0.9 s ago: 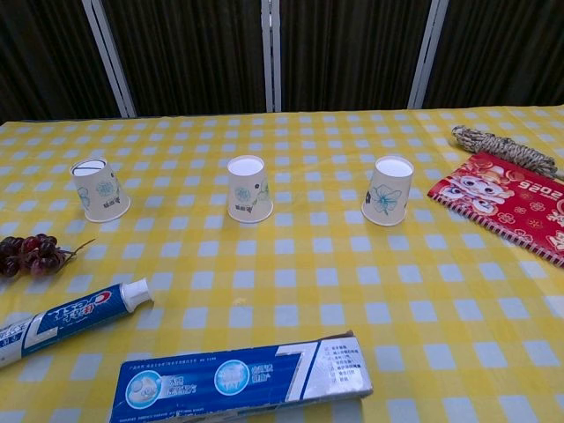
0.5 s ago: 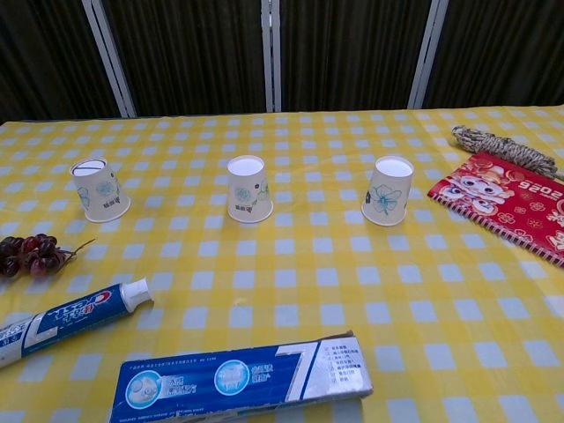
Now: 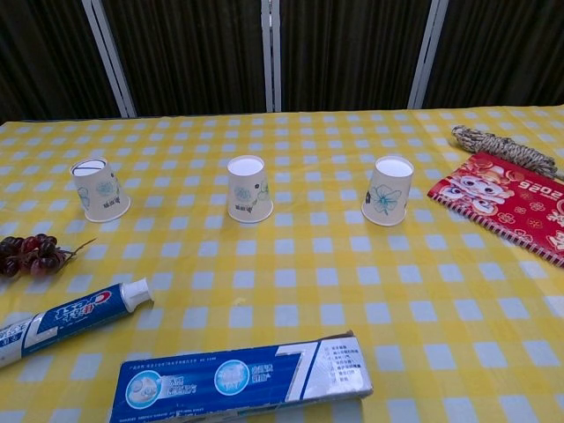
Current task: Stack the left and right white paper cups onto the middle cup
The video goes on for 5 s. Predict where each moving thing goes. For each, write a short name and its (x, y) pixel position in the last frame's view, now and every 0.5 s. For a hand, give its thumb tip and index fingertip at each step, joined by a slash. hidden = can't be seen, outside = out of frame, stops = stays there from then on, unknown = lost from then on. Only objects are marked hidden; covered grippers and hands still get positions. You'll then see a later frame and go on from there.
white paper cup with black line on base: (100, 189) (100, 189) (100, 189) (100, 186) (119, 151) (176, 118) (210, 126) (232, 142) (246, 173) (249, 184) (249, 185)
left robot hand: outside (40, 186)/(78, 116) (75, 199)/(104, 152) (85, 192)/(104, 158) (105, 158)/(120, 119) (161, 126)/(174, 61) (196, 133)/(211, 78) (219, 147)/(235, 99) (220, 161)/(251, 91) (105, 166)/(133, 68) outside

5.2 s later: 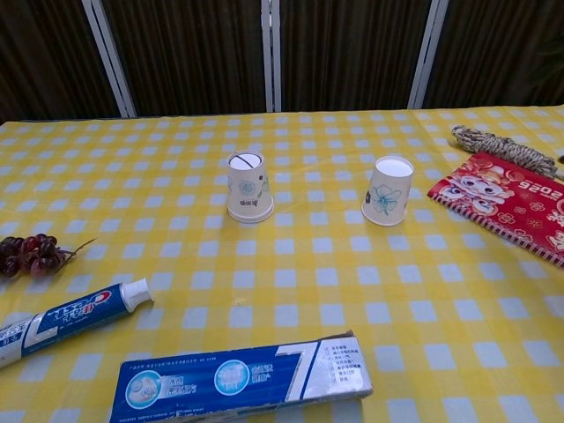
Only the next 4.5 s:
white paper cup with blue flower: (388, 190) (388, 190) (388, 190) (388, 190) (382, 182) (325, 122) (278, 128) (256, 137) (248, 154) (248, 178)
right robot hand: (559, 160)/(532, 75) (401, 166)/(375, 115) (395, 186)/(372, 137) (404, 199)/(385, 159) (390, 183)/(380, 150) (336, 123)/(328, 83) (285, 130)/(278, 90) (264, 139)/(259, 95) (263, 142)/(252, 92) (273, 143)/(256, 84)

